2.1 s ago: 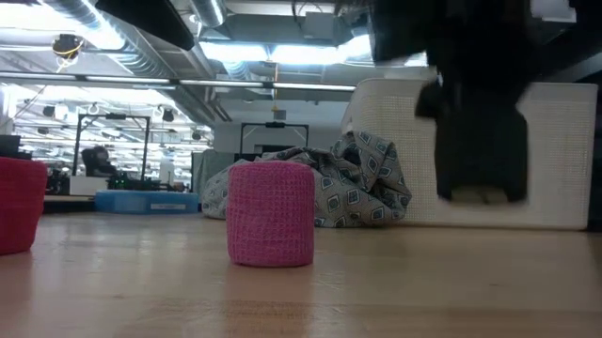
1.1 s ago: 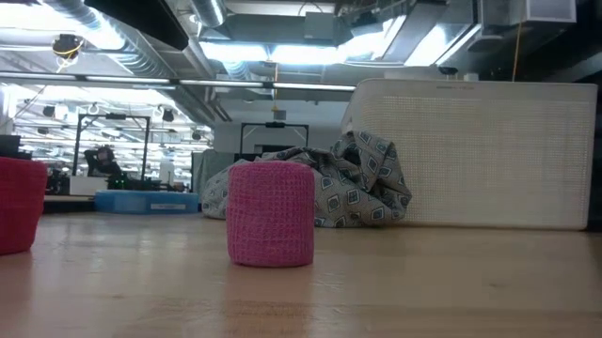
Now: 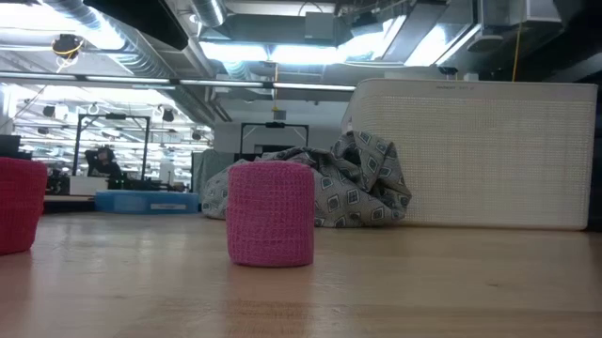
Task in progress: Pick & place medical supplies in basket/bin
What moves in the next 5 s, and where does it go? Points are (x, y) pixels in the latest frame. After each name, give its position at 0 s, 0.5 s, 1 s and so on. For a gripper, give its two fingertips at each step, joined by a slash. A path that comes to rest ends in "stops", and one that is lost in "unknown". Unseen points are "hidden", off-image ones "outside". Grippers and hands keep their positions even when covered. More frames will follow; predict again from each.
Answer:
pink bandage roll: (271, 214) (271, 214) (271, 214) (271, 214) (271, 214) (271, 214) (276, 212) (282, 207) (296, 160) (432, 69) (600, 36)
robot's left gripper: (187, 39)/(187, 43) (186, 39)/(186, 44) (123, 16)/(106, 10) outside (72, 101)/(43, 90) (107, 15)/outside (89, 11)/outside stops
robot's right gripper: outside outside/(545, 21) (426, 14)/(422, 36) (402, 30)/(399, 46) (377, 43)/(375, 62) (306, 154)/(313, 165) (284, 156)/(293, 172) (280, 188)/(289, 196) (287, 182)/(288, 183) (428, 67)/(428, 68) outside

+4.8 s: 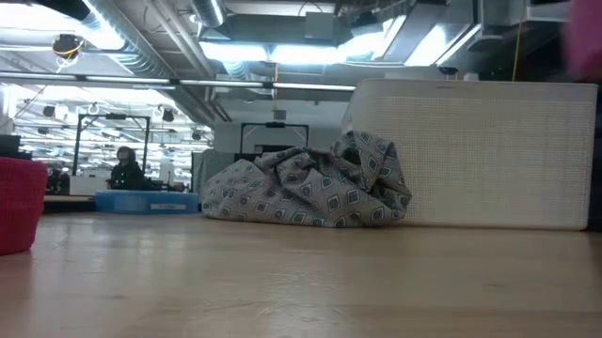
robot's left gripper: (89, 12)/outside (89, 12)/outside (89, 13)/outside (89, 13)/outside (89, 13)/outside (89, 13)/outside (89, 13)/outside (84, 14)/outside (87, 30)/(66, 11) (75, 137)/(57, 132) (55, 144)/(35, 139)

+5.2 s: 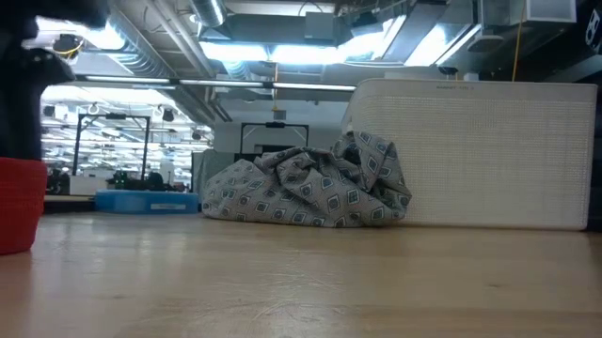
red bandage roll: (6, 206) (3, 197) (174, 99) (374, 4) hidden hidden hidden hidden hidden hidden hidden
robot's left gripper: (43, 161)/(20, 159) (44, 202)/(22, 207) (194, 123)/(191, 123) outside outside outside outside outside outside outside outside

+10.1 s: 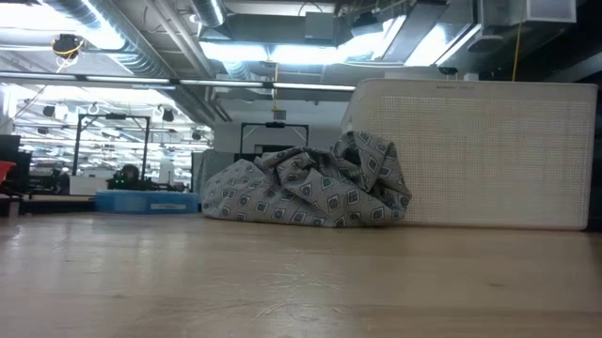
robot's left gripper: outside outside outside outside outside (262, 88)/(257, 104) (286, 132)/(273, 156) (287, 142)/(275, 165) (289, 135)/(276, 165) (288, 163)/(273, 189) (271, 214)/(250, 241)

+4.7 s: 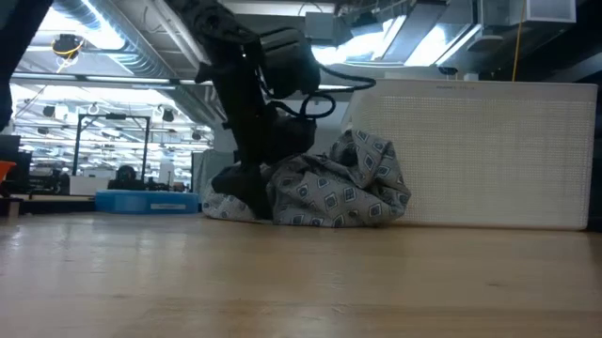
grey patterned hospital gown: (312, 186) (314, 186) (315, 186) (316, 186) (295, 170) (274, 129) (308, 82) (338, 54) (382, 36) (446, 63) (446, 108)
robot's left gripper: (285, 185)/(269, 212) (271, 217)/(251, 244) (267, 233)/(250, 256) (248, 255)/(247, 258) (251, 199)/(251, 201) (251, 94)/(252, 95) (281, 26)/(282, 27) outside outside (399, 9)/(400, 10) (390, 53)/(396, 53)

